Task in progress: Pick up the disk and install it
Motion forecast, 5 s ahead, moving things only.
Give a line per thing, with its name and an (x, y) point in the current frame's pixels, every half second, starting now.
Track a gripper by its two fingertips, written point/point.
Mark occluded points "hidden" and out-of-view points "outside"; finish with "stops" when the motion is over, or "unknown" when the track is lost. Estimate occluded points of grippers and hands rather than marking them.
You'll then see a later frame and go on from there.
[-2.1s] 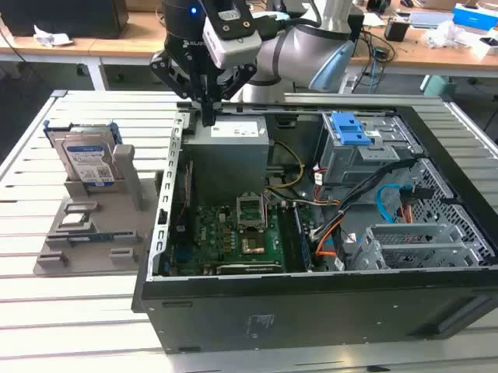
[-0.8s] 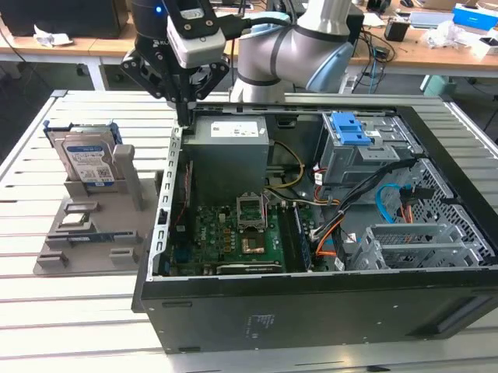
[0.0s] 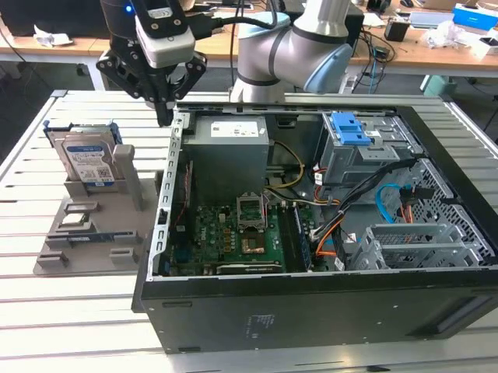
gripper: (172, 123)/(172, 123) (165, 123)/(164, 123) (156, 123)/(156, 123) (144, 123)/(144, 123) (135, 123)/(134, 123) (129, 123)/(128, 123) (117, 123)/(116, 123) (102, 123)/(101, 123) (89, 123)/(89, 123) (79, 124)/(79, 124) (64, 124)/(64, 124)

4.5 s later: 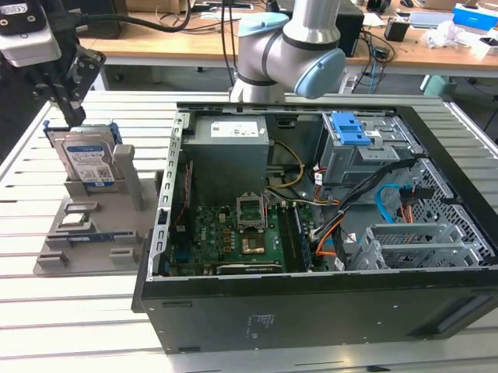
gripper: (79, 124)/(79, 124) (64, 124)/(64, 124) (48, 124)/(48, 124) (37, 124)/(36, 124) (28, 123)/(28, 123) (26, 119)/(25, 119) stops

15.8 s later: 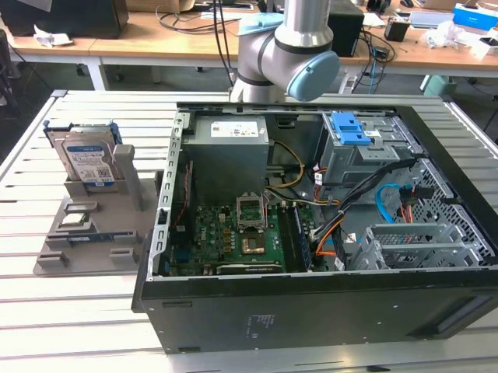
gripper: (13, 118)/(13, 119) (13, 118)/(13, 119) (14, 118)/(13, 119) (14, 119)/(14, 119) (14, 119)/(14, 119) (15, 118)/(14, 119) (19, 113)/(10, 124) (21, 111)/(10, 125) (32, 109)/(22, 123) (46, 107)/(37, 121) (54, 107)/(45, 120)

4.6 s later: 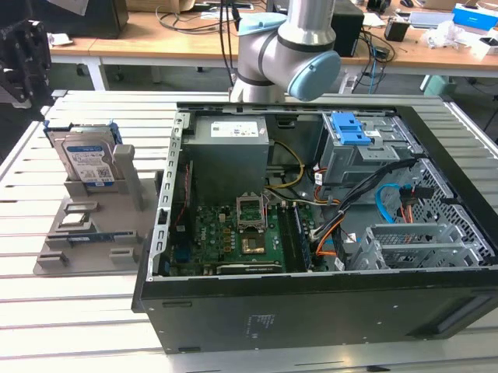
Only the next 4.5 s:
gripper: (48, 107)/(38, 121) (55, 106)/(46, 120) (63, 107)/(54, 120) (67, 108)/(59, 122) (70, 109)/(62, 123) (72, 110)/(65, 124) (75, 112)/(67, 126) (78, 118)/(70, 131) (81, 117)/(74, 131) (82, 114)/(75, 127)

